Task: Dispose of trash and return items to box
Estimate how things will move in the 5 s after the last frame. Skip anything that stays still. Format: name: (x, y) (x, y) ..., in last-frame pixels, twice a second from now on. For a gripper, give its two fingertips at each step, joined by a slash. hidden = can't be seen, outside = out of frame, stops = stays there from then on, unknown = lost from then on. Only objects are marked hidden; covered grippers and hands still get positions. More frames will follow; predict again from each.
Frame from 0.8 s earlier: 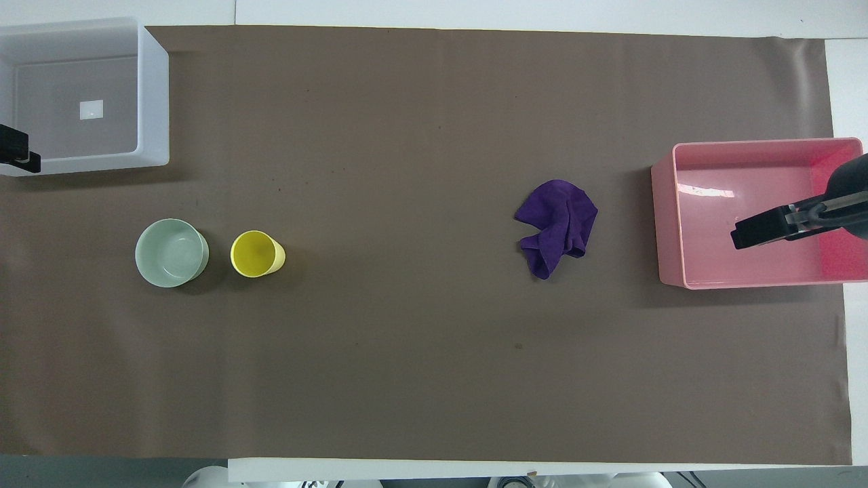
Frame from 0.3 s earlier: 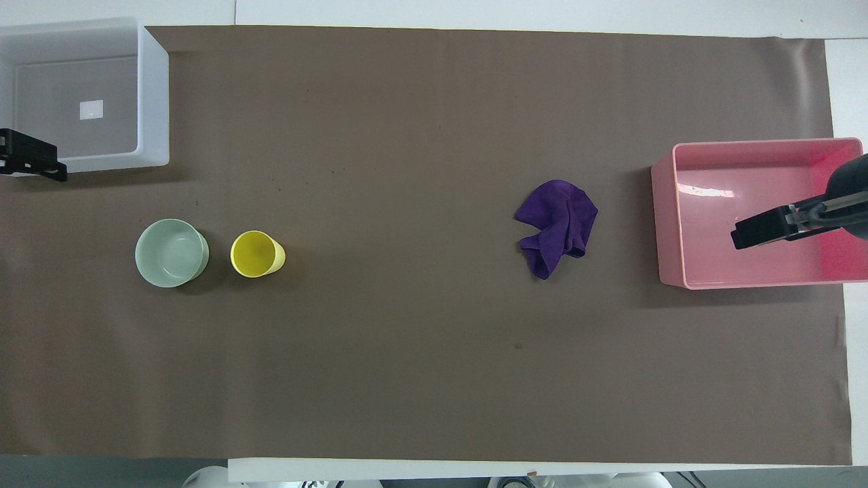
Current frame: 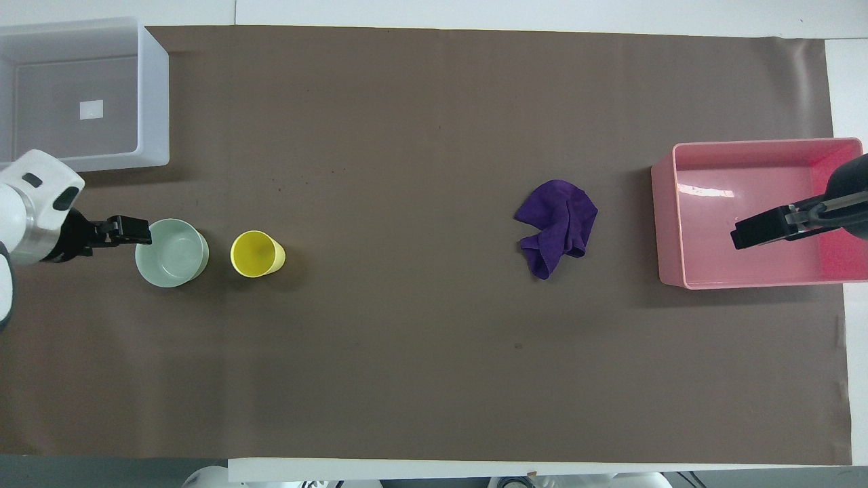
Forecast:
pale green bowl: (172, 252) (173, 252) (185, 255) (137, 223) (49, 112) (70, 94) (82, 89) stops
purple cloth: (556, 225) (556, 225) (556, 225) (556, 225) (556, 225) (558, 222) (576, 200) (626, 170) (708, 176) (731, 203) (714, 220)
robot's left gripper: (139, 230)/(83, 241) (184, 261)/(139, 272) (171, 261)/(165, 262) (113, 238)/(108, 239) (17, 127)/(15, 128) (48, 104)/(46, 105) (64, 89)/(45, 99) (48, 72)/outside outside (188, 202)/(128, 220) (247, 249)/(196, 261)
robot's right gripper: (810, 224)/(738, 239) (807, 228)/(736, 244) (727, 197)/(664, 216) (628, 187)/(577, 202) (592, 205)/(551, 218) (574, 220)/(562, 223) (575, 196)/(570, 197) (642, 166)/(637, 167) (745, 169)/(739, 170) (754, 201)/(749, 201) (731, 218)/(724, 219)

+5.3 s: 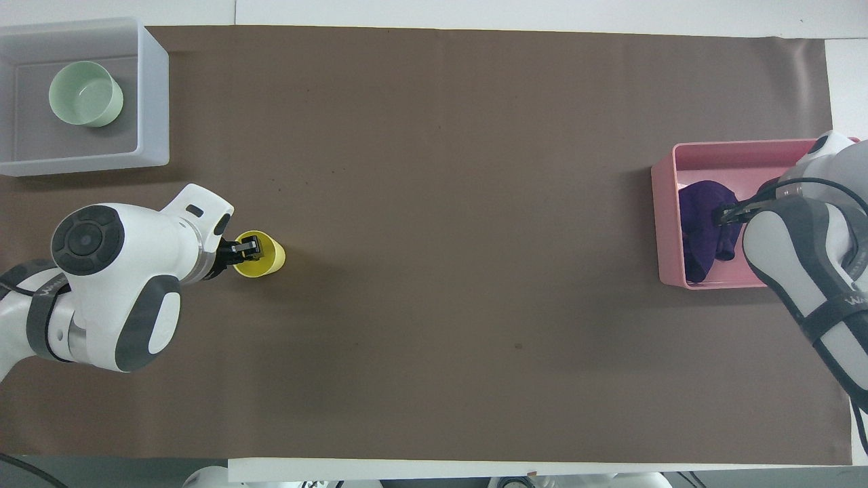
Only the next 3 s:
yellow cup: (258, 253) (249, 233) (95, 127) (45, 90) (73, 91) stops
robot's left gripper: (255, 252)/(224, 260) (236, 239)/(234, 240) (29, 126)/(27, 127) (36, 101)/(34, 102) (58, 97)/(50, 102) (50, 105)/outside (48, 213)/outside
robot's right gripper: (743, 215)/(716, 219) (754, 188)/(701, 198) (754, 190)/(694, 199) (789, 219)/(722, 234) (799, 252)/(732, 271) stops

